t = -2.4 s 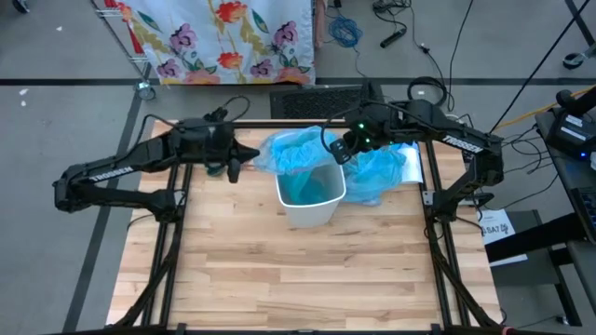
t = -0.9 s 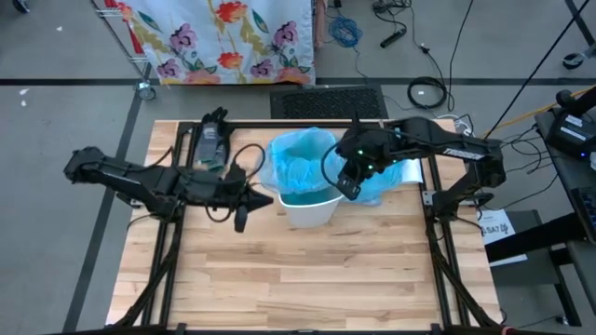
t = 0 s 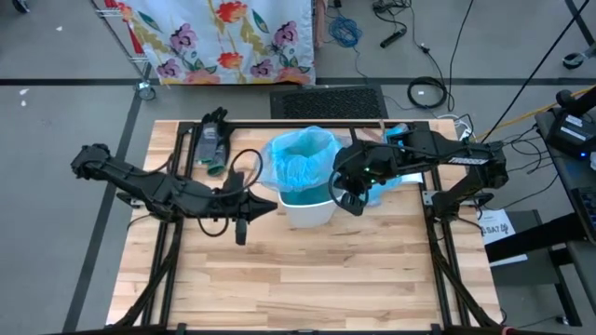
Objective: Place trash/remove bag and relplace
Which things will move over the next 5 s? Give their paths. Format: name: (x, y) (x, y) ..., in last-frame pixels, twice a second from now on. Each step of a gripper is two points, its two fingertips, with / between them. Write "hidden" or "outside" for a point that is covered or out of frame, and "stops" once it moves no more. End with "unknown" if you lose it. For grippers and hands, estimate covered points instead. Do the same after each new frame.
blue plastic trash bag: (300, 164) (299, 164) (299, 163) (298, 163) (300, 165) (304, 168) (308, 169) stops
robot's left gripper: (278, 206)/(278, 206) (275, 200)/(275, 200) (271, 178)/(271, 178) (271, 183)/(271, 183) (272, 183)/(272, 183) (272, 182)/(272, 182) (276, 186)/(276, 186) (282, 192)/(282, 192) (281, 194)/(281, 194) (276, 186)/(276, 186) (275, 186)/(275, 189)
robot's right gripper: (335, 185)/(335, 185) (329, 186)/(331, 176) (323, 181)/(323, 170) (321, 174)/(321, 174) (328, 188)/(328, 188) (337, 212)/(337, 212) (331, 217)/(331, 217) (327, 221)/(327, 221) (320, 221)/(320, 219) stops

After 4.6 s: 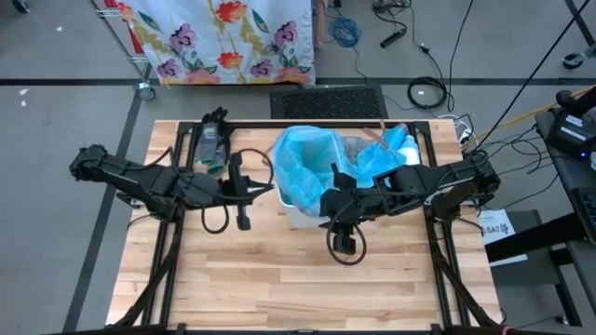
robot's left gripper: (275, 186)/(275, 186) (276, 185)/(276, 188) (278, 184)/(279, 192) (279, 188)/(280, 198) (289, 182)/(288, 191) (289, 188)/(289, 188) (278, 201)/(278, 202) (276, 208)/(276, 208) (275, 202)/(276, 205) (274, 202)/(277, 212) (273, 203)/(276, 214)
robot's right gripper: (321, 225)/(322, 216) (321, 224)/(322, 215) (321, 224)/(322, 215) (321, 224)/(322, 215) (321, 224)/(322, 215) (321, 224)/(322, 215) (329, 215)/(331, 207) (331, 214)/(334, 206) (334, 213)/(337, 205) stops

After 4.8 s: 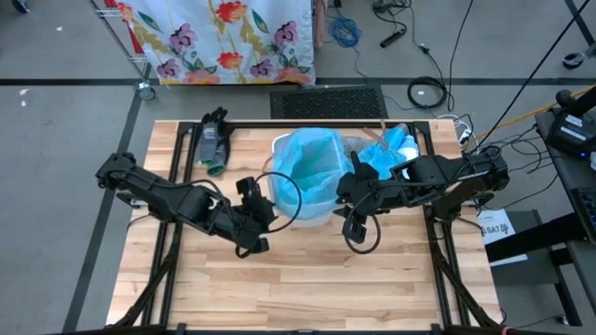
robot's left gripper: (276, 205)/(278, 216) (269, 196)/(272, 207) (262, 166)/(266, 176) (271, 140)/(274, 149) (283, 143)/(285, 151) (279, 133)/(279, 134) (268, 132)/(268, 132) (272, 129)/(272, 129) (279, 147)/(279, 147) (274, 138)/(274, 138) (275, 136)/(275, 136)
robot's right gripper: (335, 211)/(337, 203) (339, 210)/(342, 202) (344, 189)/(348, 181) (346, 161)/(350, 154) (346, 151)/(351, 144) (347, 147)/(352, 141) stops

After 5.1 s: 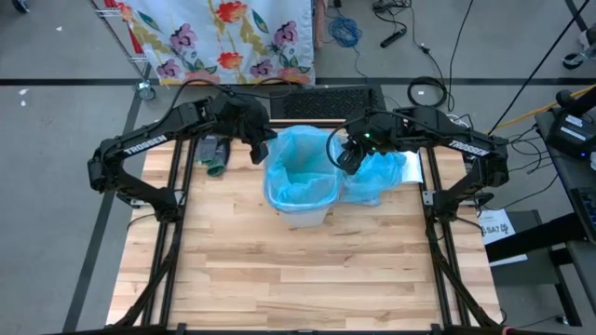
blue plastic trash bag: (303, 170) (304, 172) (305, 173) (308, 176) (309, 177) (309, 177) (309, 177) (308, 178) (304, 183) stops
robot's left gripper: (276, 136)/(276, 136) (274, 132)/(274, 132) (277, 140)/(277, 140) (283, 151)/(283, 151) (274, 143)/(274, 143) (267, 153)/(267, 153) (272, 143)/(272, 143) (280, 156)/(280, 156) (282, 161)/(282, 161) (266, 156)/(266, 156) (260, 180)/(260, 180)
robot's right gripper: (343, 145)/(348, 139) (344, 145)/(349, 139) (344, 143)/(349, 137) (346, 145)/(351, 138) (359, 146)/(364, 140) (366, 174)/(371, 170) (355, 147)/(360, 144) (336, 162)/(340, 159) (339, 168)/(343, 165) (352, 175)/(356, 172) (347, 199)/(350, 195)

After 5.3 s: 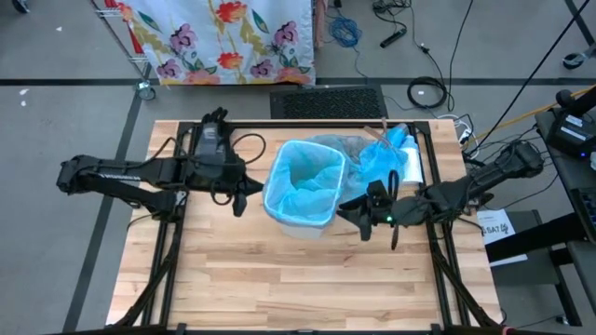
robot's left gripper: (266, 188)/(266, 188) (272, 198)/(272, 198) (276, 206)/(276, 206) (264, 194)/(264, 194) (269, 197)/(269, 197) (259, 203)/(259, 204) (249, 198)/(249, 199) (244, 205)/(244, 206) (242, 206)/(242, 207) (242, 213)/(242, 214) (241, 214)/(241, 215)
robot's right gripper: (338, 210)/(340, 206) (329, 216)/(333, 212) (328, 224)/(332, 220) (342, 229)/(345, 224) (340, 219)/(343, 214) (351, 249)/(352, 243) (364, 242)/(366, 236) (371, 221)/(372, 215) (377, 206)/(377, 200) (380, 205)/(379, 199) (379, 199)/(379, 193)

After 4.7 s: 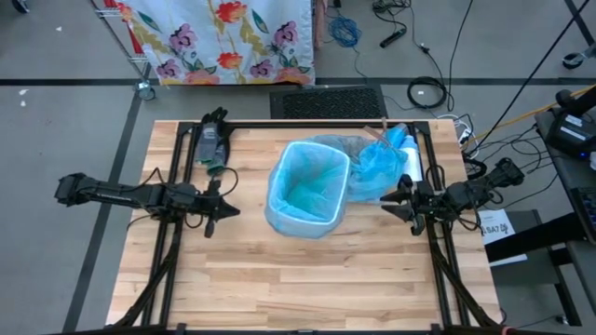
robot's right gripper: (381, 206)/(379, 200) (378, 195)/(378, 189) (376, 192)/(375, 186) stops

